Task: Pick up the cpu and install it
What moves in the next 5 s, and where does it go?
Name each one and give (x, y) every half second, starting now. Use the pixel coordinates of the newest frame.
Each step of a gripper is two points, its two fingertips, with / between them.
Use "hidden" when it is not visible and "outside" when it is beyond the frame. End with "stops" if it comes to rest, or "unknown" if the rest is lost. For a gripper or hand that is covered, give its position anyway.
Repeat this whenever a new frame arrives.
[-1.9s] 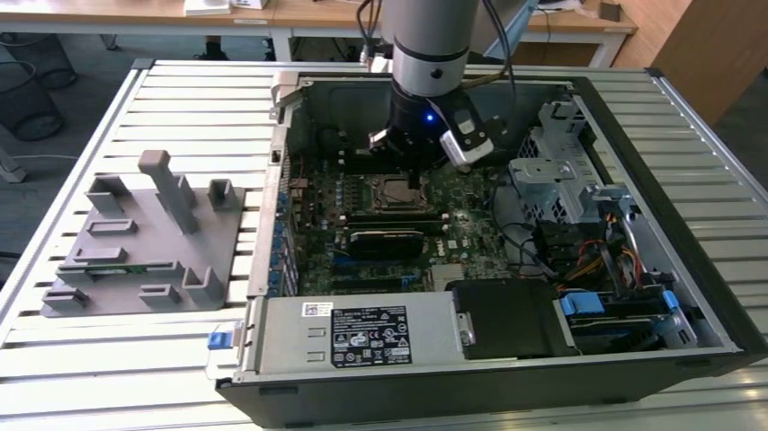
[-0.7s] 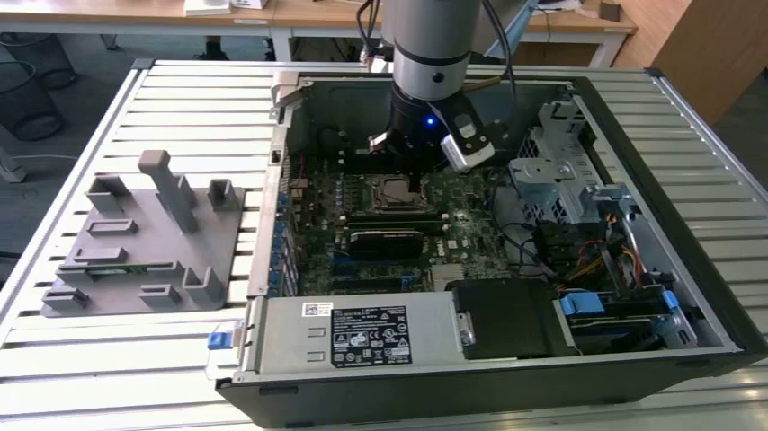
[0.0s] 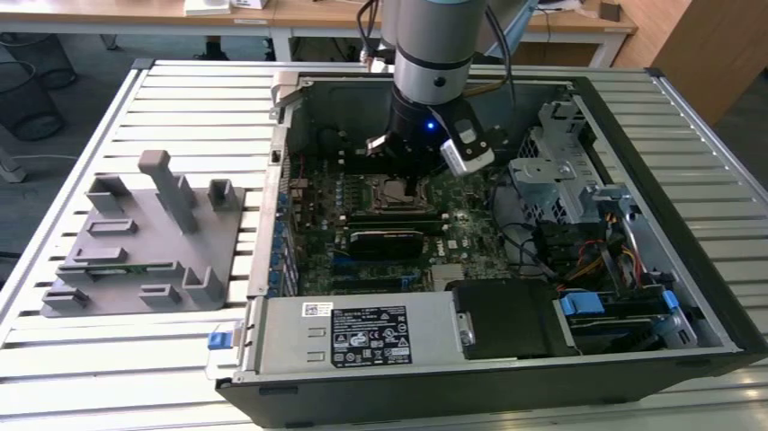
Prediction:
metal CPU socket lever: (424, 199) (422, 200) (420, 200) (418, 201) (417, 201) (414, 202) (411, 203) (408, 204) stops
gripper: (408, 196)/(407, 196) (406, 200)/(406, 200) (404, 203)/(404, 203) (401, 204)/(401, 204) (400, 205)/(399, 205) (397, 207)/(397, 207) (393, 209)/(393, 209) (391, 212)/(391, 212) (390, 212)/(390, 212) (389, 214)/(388, 214) (386, 216)/(385, 216)

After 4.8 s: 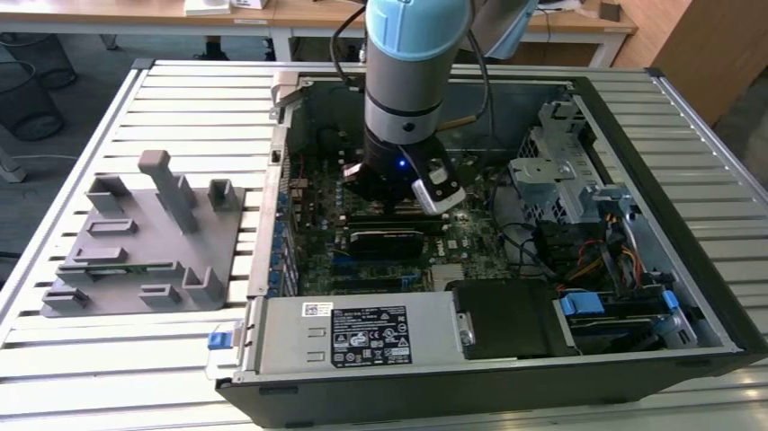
gripper: (387, 216)/(387, 216) (383, 215)/(383, 215) (379, 216)/(379, 216) (379, 215)/(379, 216) (379, 216)/(378, 216) (377, 216)/(377, 216) (376, 217)/(376, 217) stops

